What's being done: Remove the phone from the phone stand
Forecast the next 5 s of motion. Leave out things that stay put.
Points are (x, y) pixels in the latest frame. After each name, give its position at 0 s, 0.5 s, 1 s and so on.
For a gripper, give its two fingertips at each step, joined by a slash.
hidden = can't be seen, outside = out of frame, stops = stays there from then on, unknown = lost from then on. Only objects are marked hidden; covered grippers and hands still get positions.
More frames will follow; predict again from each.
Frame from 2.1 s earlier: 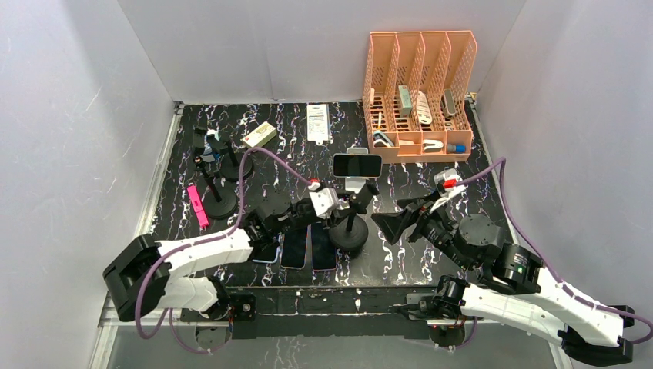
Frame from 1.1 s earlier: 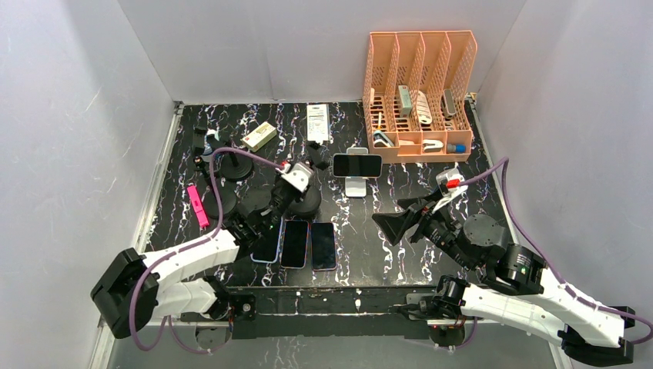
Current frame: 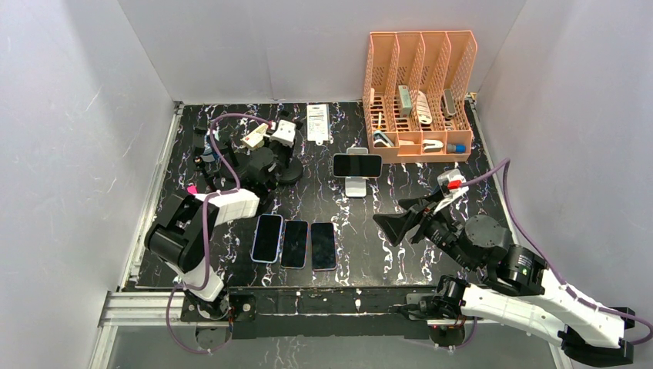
robot's left gripper: (281, 130)/(289, 132) (276, 129)/(285, 131) (264, 133)/(286, 137) (247, 142)/(276, 145) (264, 164)/(291, 172) (302, 178)/(320, 191) (300, 185)/(316, 198) stops
robot's right gripper: (374, 214)/(397, 201) (376, 215)/(399, 201) (373, 216)/(396, 202) (368, 213)/(393, 198) (336, 194)/(364, 180) (379, 171)/(399, 174) (379, 165)/(395, 172) (375, 164)/(389, 171) (371, 165)/(381, 171) (369, 164)/(378, 168) (371, 166)/(376, 169)

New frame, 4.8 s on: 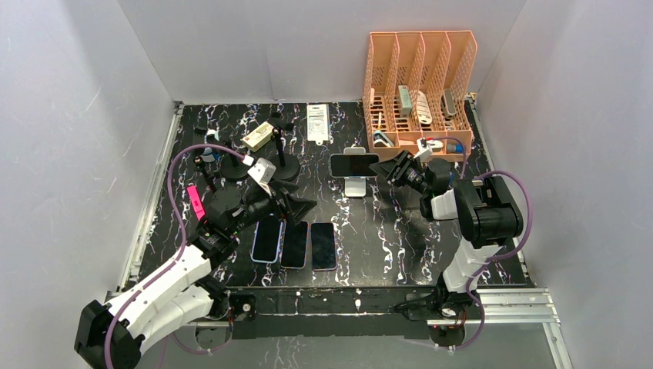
robot's left gripper: (300, 187)/(316, 201) (300, 187)/(317, 201) (301, 187)/(317, 201) (302, 188)/(318, 202) (302, 189)/(318, 203) (303, 188)/(319, 203) (303, 189)/(319, 203) (303, 189)/(319, 203) (303, 188)/(319, 201) (294, 177)/(311, 182) (320, 158)/(329, 160)
robot's right gripper: (371, 164)/(377, 167) (372, 171)/(375, 173) (372, 179)/(377, 181) (370, 174)/(378, 177) (369, 173)/(376, 175) (371, 174)/(374, 175) (371, 173)/(372, 173) (373, 173)/(374, 173) (376, 171)/(377, 171) (380, 176)/(381, 176) (368, 179)/(368, 178)

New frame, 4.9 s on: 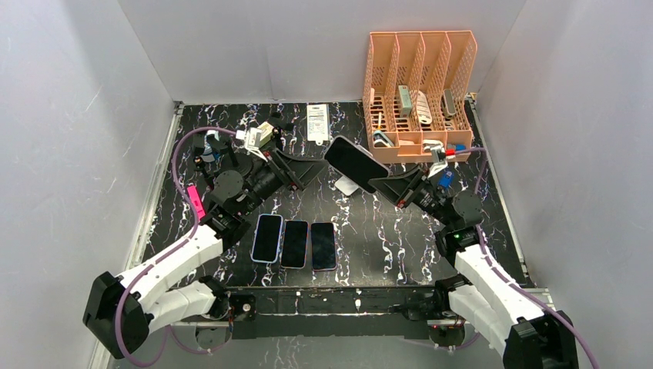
black smartphone: (356, 164) (348, 160) (342, 159) (337, 159) (333, 159) (332, 163) (332, 178) (333, 201) (333, 213) (338, 217) (356, 222)
robot's left gripper: (318, 159)/(328, 161) (323, 156)/(329, 161) (311, 154)/(314, 162) (324, 153)/(327, 158) (328, 156)/(328, 157) (329, 158)/(329, 159) (328, 170)/(328, 171) (331, 199)/(330, 201) (331, 207)/(331, 209) (323, 197)/(329, 211) (285, 189)/(305, 198)
robot's right gripper: (370, 179)/(371, 178) (361, 176)/(362, 175) (365, 172)/(365, 170) (352, 176)/(352, 175) (348, 178)/(348, 176) (351, 187)/(347, 178) (349, 200)/(354, 183) (343, 208)/(346, 195) (341, 212)/(341, 210) (345, 213)/(345, 211) (363, 220)/(365, 220)

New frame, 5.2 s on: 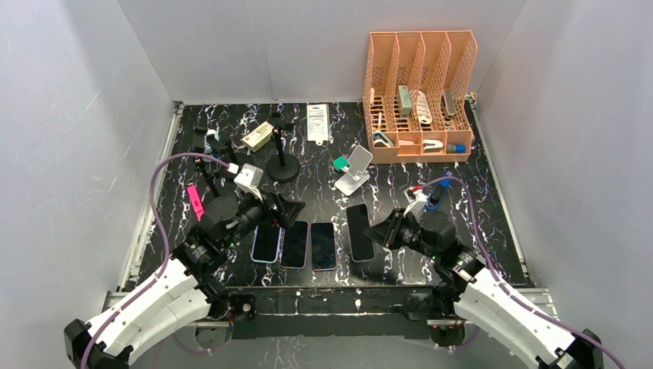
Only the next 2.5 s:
black smartphone: (359, 232) (356, 244) stops
robot's left gripper: (283, 194)/(304, 202) (283, 196)/(303, 205) (282, 197)/(303, 205) (281, 197)/(303, 204) (277, 198)/(300, 203) (266, 195)/(291, 192)
robot's right gripper: (364, 230)/(366, 230) (359, 240)/(361, 240) (355, 241)/(357, 242) (353, 242)/(355, 243) (357, 234)/(371, 243) (372, 208)/(393, 215)

